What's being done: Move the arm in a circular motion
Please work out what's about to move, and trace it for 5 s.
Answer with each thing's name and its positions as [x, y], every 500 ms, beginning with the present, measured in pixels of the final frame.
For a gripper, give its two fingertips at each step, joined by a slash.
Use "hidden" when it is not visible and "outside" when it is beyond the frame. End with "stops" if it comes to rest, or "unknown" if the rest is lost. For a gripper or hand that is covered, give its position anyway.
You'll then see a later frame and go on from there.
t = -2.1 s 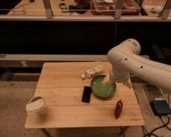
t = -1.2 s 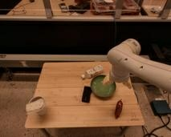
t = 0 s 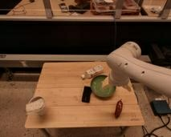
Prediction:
robot's right gripper: [127, 90]/[104, 88] [111, 109]/[86, 113] [73, 120]/outside [50, 108]/[24, 127] [70, 79]/[52, 89] [104, 69]/[86, 71] [136, 87]/[115, 84] [135, 107]/[110, 109] [91, 117]/[68, 130] [54, 110]/[28, 128] [70, 80]/[51, 88]

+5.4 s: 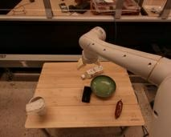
robot's right gripper: [97, 66]/[79, 70] [128, 74]/[109, 73] [131, 92]/[110, 92] [113, 102]/[91, 107] [82, 99]/[60, 110] [79, 79]/[58, 87] [106, 71]/[88, 72] [135, 80]/[115, 78] [141, 102]/[117, 102] [105, 118]/[82, 130] [54, 118]/outside

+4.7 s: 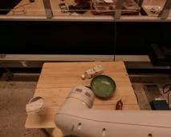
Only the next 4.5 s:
robot's right gripper: [82, 120]/outside [42, 112]/[13, 135] [60, 81]/[40, 92] [102, 69]/[84, 72] [125, 76]/[107, 77] [127, 91]/[107, 96] [100, 110]/[79, 122] [67, 97]/[46, 110] [72, 75]/[55, 85] [97, 69]/[80, 74]

